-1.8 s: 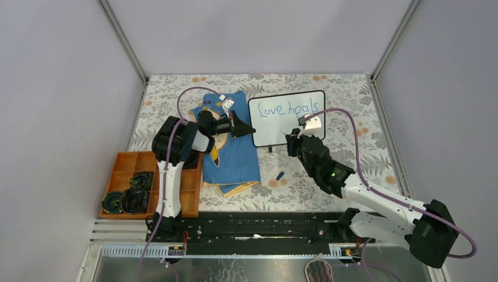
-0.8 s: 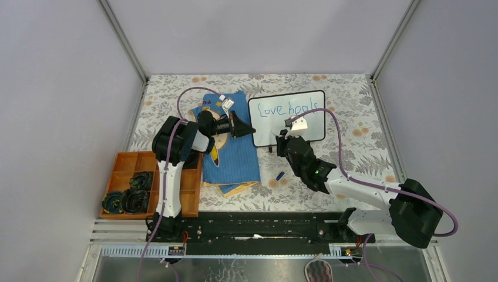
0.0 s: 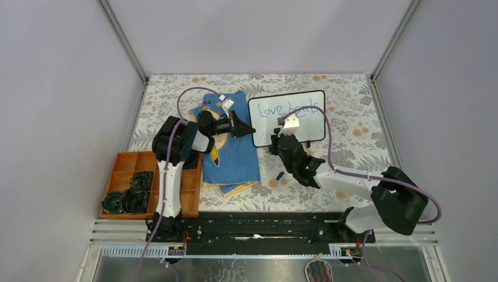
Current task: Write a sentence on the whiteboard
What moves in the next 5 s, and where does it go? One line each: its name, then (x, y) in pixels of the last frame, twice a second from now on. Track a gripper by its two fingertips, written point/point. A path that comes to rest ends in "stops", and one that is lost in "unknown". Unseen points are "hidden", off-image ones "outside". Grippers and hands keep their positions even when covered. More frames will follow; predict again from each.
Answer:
white marker pen: (275, 139) (277, 138) (279, 139) (277, 135) (275, 132) (274, 131) (273, 132) (274, 132) (275, 130) stops

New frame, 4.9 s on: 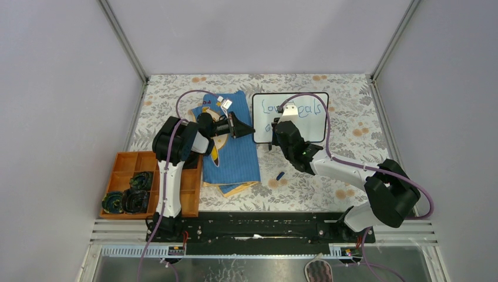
white marker pen: (276, 128) (278, 128) (281, 128) (282, 127) (283, 125) (283, 125) (284, 128) (285, 130) (287, 130) (290, 123) (288, 121)
robot's right gripper: (275, 129)/(277, 128) (276, 131)/(278, 131) (278, 131)/(280, 131) (280, 123)/(282, 123) (281, 123)/(283, 123) (280, 124)/(282, 124) (280, 130)/(282, 130) (281, 133)/(283, 133) (284, 133)/(286, 133) (285, 123)/(287, 123) (284, 122)/(286, 122)

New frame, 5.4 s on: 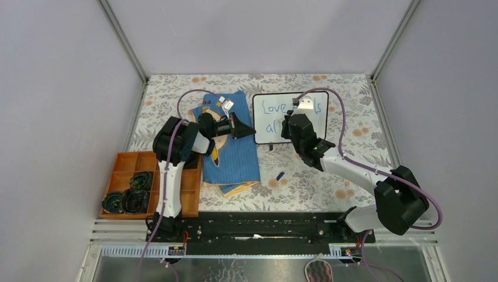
white marker pen: (288, 121) (288, 121) (289, 124) (291, 126) (292, 128) (293, 130) (299, 133) (299, 136) (297, 134) stops
robot's right gripper: (284, 122)/(287, 122) (284, 122)/(286, 122) (285, 126)/(287, 126) (286, 130)/(288, 130) (286, 133)/(288, 133) (289, 133)/(291, 133) (296, 135)/(299, 135) (294, 135)/(296, 135) stops

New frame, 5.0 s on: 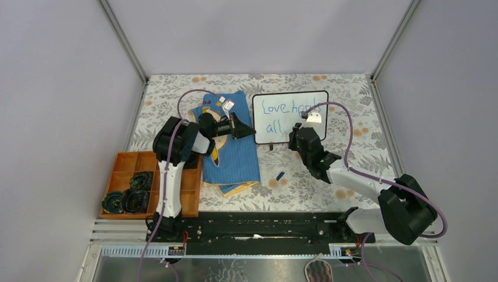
white marker pen: (296, 132) (296, 132) (298, 133) (300, 134) (302, 136) (306, 137) (312, 142) (317, 143) (319, 143) (320, 143) (324, 143)
robot's left gripper: (254, 128)/(254, 128) (254, 128)/(254, 128) (254, 128)/(254, 128) (254, 129)/(254, 129) (253, 128)/(255, 131) (229, 112)/(240, 115) (219, 109)/(236, 105) (208, 117)/(229, 110) (226, 125)/(247, 126) (255, 147)/(275, 155) (273, 169)/(284, 176)
robot's right gripper: (291, 134)/(293, 134) (291, 134)/(293, 134) (292, 135)/(294, 136) (295, 129)/(297, 129) (301, 133)/(304, 133) (305, 135)/(307, 135) (312, 140)/(314, 140) (317, 139)/(320, 139) (317, 140)/(319, 140) (319, 140)/(321, 140) (324, 140)/(326, 139)

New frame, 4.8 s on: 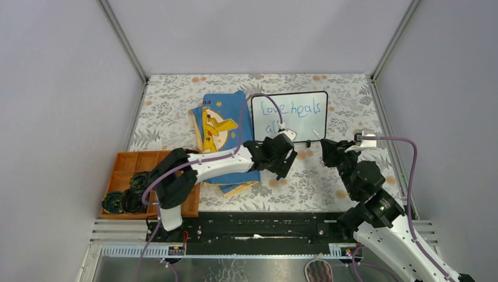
blue marker cap: (280, 176) hidden (279, 176) (278, 174) (275, 173) (275, 173) (275, 173) (275, 172) (275, 172) (274, 172) (271, 163)
robot's left gripper: (267, 161)/(284, 169) (275, 173)/(283, 178) (278, 172)/(284, 176) (277, 170)/(279, 171) (270, 169)/(277, 172) (274, 165)/(281, 168) (272, 169)/(278, 172) (272, 169)/(276, 171) (273, 169)/(277, 171) (275, 170)/(276, 171) (271, 164)/(271, 164)

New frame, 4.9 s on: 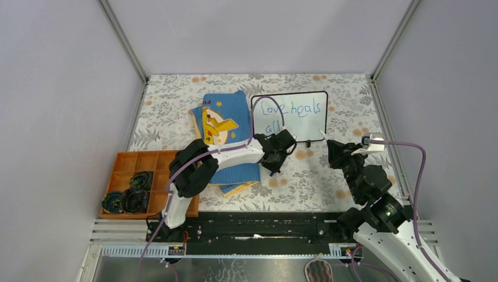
white marker pen: (329, 143) (336, 134) (303, 119) (268, 129) (258, 136) (253, 136) (248, 136) stops
blue marker cap: (273, 172) (264, 140) (246, 115) (233, 97) (228, 99) (225, 103) stops
robot's left gripper: (274, 169)/(274, 169) (266, 135)/(266, 135) (246, 118)/(246, 118) (231, 91)/(231, 91) (223, 95)/(223, 95) (222, 99)/(222, 99) (222, 100)/(222, 100) stops
robot's right gripper: (329, 140)/(331, 140) (336, 131)/(338, 131) (303, 109)/(305, 108) (265, 128)/(267, 126) (257, 137)/(260, 136) (248, 135)/(250, 133) (244, 134)/(247, 132) stops

